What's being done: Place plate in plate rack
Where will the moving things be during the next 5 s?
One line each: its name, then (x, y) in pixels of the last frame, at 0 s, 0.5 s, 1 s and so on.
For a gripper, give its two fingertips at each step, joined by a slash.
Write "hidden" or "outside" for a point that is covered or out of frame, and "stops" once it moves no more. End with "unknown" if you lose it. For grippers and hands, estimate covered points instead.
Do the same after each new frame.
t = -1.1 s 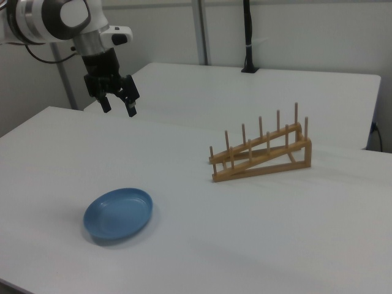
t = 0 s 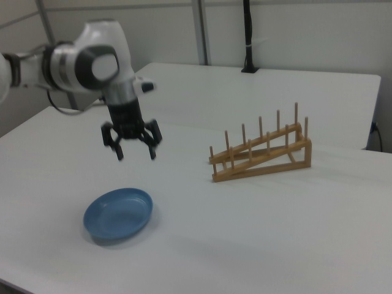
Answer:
blue plate: (118, 214) (118, 214) (145, 182) (178, 141) (212, 101) (224, 101) (232, 109) (239, 113) (242, 114) (243, 119) (242, 130)
black robot gripper: (121, 160)/(153, 159) (143, 203)/(161, 203) (170, 178)/(182, 179) (198, 137)/(206, 138) (226, 96)/(231, 97) (236, 95)/(241, 96) (243, 103)/(248, 103) (248, 107)/(253, 107) (250, 106)/(255, 105) (242, 100)/(250, 99) (221, 89)/(238, 87)

